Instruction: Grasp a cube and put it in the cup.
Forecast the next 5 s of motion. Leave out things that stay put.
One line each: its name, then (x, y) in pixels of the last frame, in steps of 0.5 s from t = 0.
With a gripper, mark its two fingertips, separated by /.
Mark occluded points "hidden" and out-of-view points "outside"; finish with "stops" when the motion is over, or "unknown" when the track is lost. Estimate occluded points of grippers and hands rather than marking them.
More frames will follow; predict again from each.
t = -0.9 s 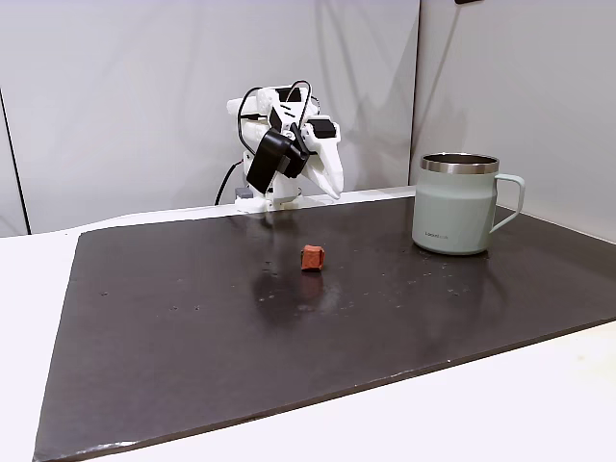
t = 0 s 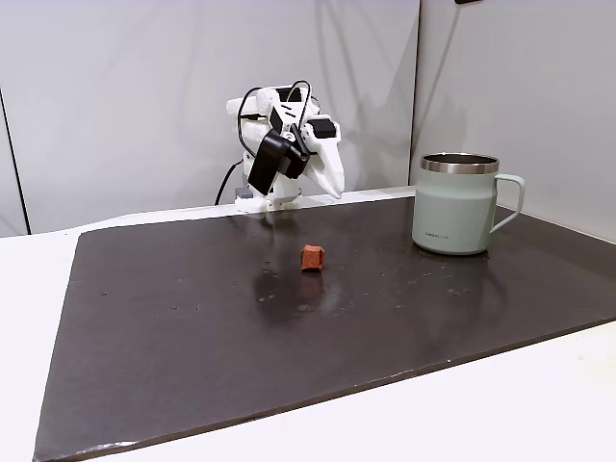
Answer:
white robot gripper: (340, 197)/(337, 198) (331, 187)/(328, 188) (322, 177)/(318, 178) (317, 180)/(313, 178) (317, 202)/(312, 193) (317, 217)/(312, 204) (312, 227)/(308, 214) (310, 249)/(307, 236) (309, 258)/(308, 245) (308, 268)/(308, 255) (309, 264)/(309, 254)

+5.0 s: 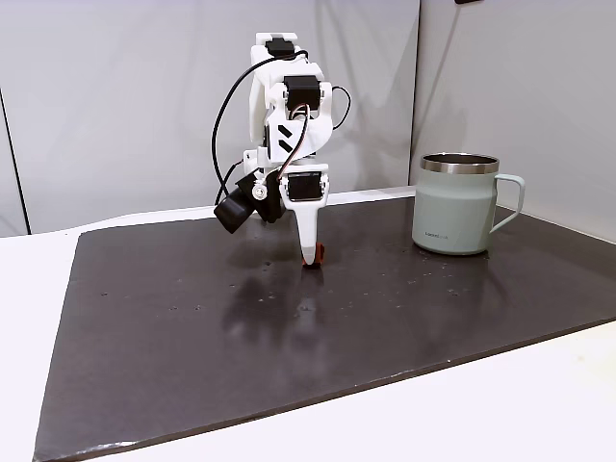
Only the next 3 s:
small red cube: (313, 254) (319, 205) (338, 136) (391, 106) (444, 110) (451, 129) hidden
white robot gripper: (309, 264)/(309, 254) (316, 213)/(314, 206) (338, 140)/(333, 139) (396, 107)/(383, 113) (454, 110)/(434, 118) (465, 131)/(444, 136) (476, 125)/(445, 138)

